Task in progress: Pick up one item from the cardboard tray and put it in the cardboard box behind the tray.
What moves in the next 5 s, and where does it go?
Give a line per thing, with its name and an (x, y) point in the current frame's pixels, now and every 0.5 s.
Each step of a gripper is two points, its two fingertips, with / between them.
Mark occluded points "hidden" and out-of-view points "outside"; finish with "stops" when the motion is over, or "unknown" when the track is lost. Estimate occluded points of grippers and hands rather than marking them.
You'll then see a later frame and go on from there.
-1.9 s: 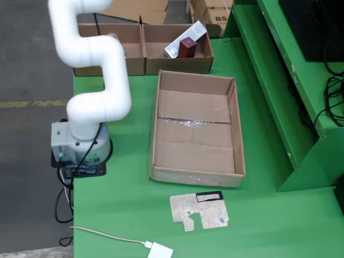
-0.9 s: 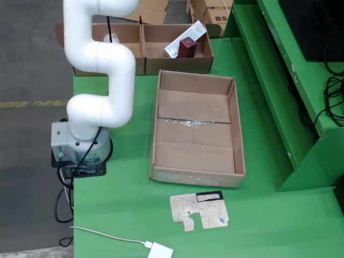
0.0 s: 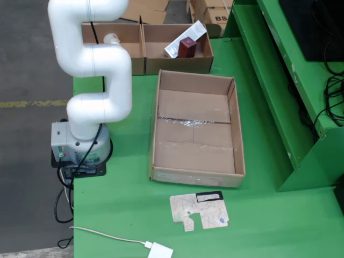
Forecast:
black-and-cream patterned carton: hidden (112, 14) (115, 27) (120, 37) (125, 36) (130, 30) (132, 20) (128, 20) (129, 34) (128, 41) (127, 37)
black two-finger gripper: outside (100, 11)/(120, 8) (103, 30)/(123, 27) (108, 41)/(127, 38) (115, 39)/(132, 34) (120, 33)/(137, 27) (122, 23)/(139, 16) (117, 22)/(135, 16) (118, 36)/(136, 32) (119, 43)/(136, 39) (118, 39)/(135, 35)

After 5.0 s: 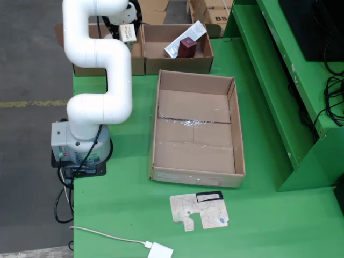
black-and-cream patterned carton: (127, 37) (132, 29) (164, 34) (172, 35) stops
long white carton: (185, 40) (185, 39) (184, 46) stops
white and teal bottle: (116, 46) (116, 46) (109, 47) (109, 47) (114, 47) stops
black two-finger gripper: (118, 39)/(135, 35) (124, 33)/(139, 25) (121, 13)/(146, 6) (120, 9)/(147, 2) (120, 9)/(147, 2) (120, 9)/(147, 2) (120, 9)/(147, 2) (120, 9)/(147, 3) (111, 9)/(140, 6) (102, 11)/(132, 9) (102, 11)/(132, 9)

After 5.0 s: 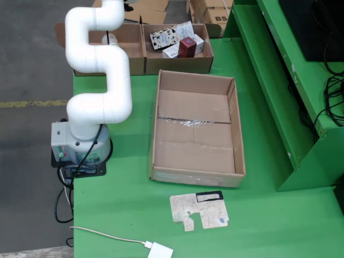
black two-finger gripper: (102, 11)/(132, 9) (101, 11)/(131, 10) outside outside (151, 6)/(201, 11) (150, 27)/(200, 37) (156, 36)/(206, 48) (157, 61)/(206, 76) (157, 86)/(204, 105) (160, 104)/(204, 130) (169, 109)/(211, 137)

